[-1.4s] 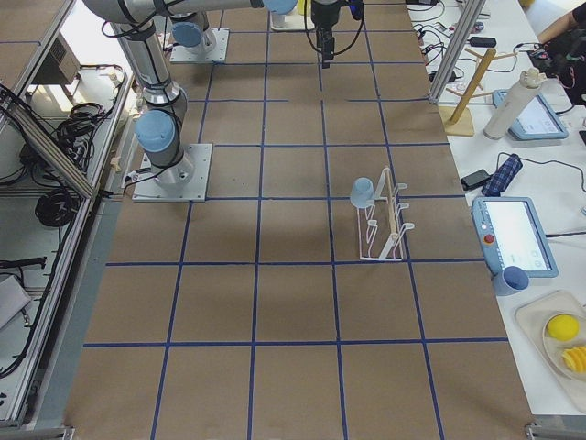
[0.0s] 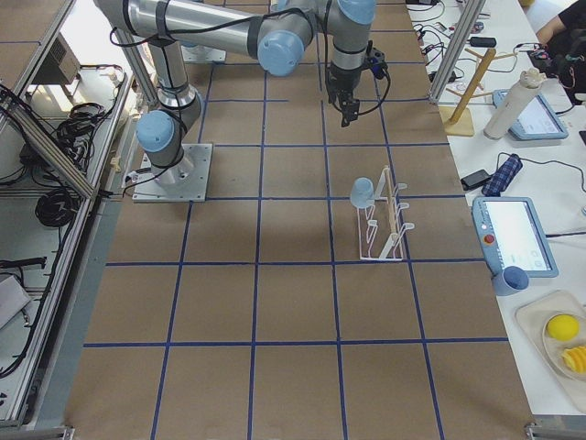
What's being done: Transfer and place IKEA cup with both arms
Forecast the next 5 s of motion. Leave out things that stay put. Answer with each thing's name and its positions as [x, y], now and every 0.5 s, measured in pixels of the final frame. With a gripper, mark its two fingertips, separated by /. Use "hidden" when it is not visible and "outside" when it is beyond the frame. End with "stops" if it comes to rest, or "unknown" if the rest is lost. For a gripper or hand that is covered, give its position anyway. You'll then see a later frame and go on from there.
light blue cup: [363, 192] [363, 192] [363, 192] [363, 192] [362, 192] [362, 192] [361, 191] [358, 186] [346, 165] [334, 143] hidden
robot's right gripper: [332, 101]/[344, 123] [344, 138]/[359, 158] [352, 161]/[368, 181] [353, 171]/[370, 192] [353, 175]/[369, 196] [353, 177]/[369, 198] [356, 181]/[368, 196] [358, 177]/[370, 192] [350, 156]/[362, 171] [331, 130]/[340, 148] [314, 97]/[317, 117]

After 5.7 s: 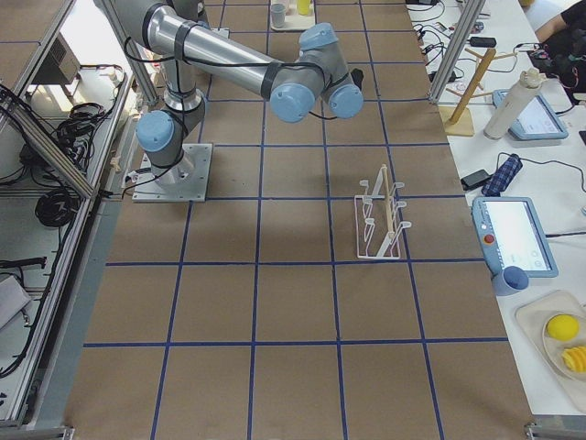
robot's right gripper: [316, 51]/[310, 71] [320, 32]/[310, 52] [312, 13]/[303, 34] [309, 0]/[301, 20] outside/[300, 11] outside/[302, 9] outside/[302, 9] outside/[301, 10] outside/[303, 16] outside/[310, 25] [307, 27]/[303, 56]

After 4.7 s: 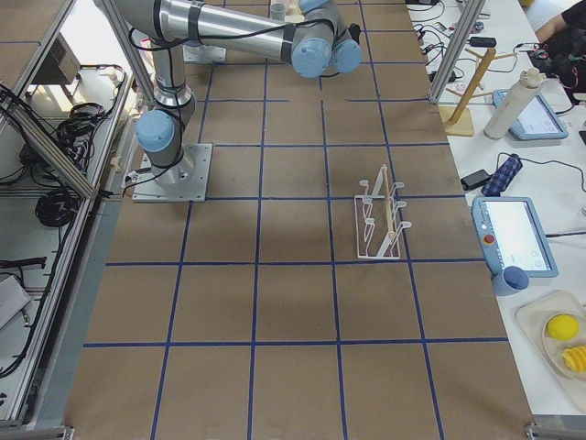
robot's left gripper: outside outside outside outside [309, 0]/[309, 1] [311, 10]/[311, 10] [306, 12]/[306, 12] [301, 15]/[301, 15] [302, 9]/[300, 15] outside outside
robot's right gripper: [317, 4]/[308, 33] [305, 41]/[303, 69] [310, 66]/[311, 90] [313, 64]/[314, 83] [323, 55]/[325, 74] [332, 53]/[334, 72] stops

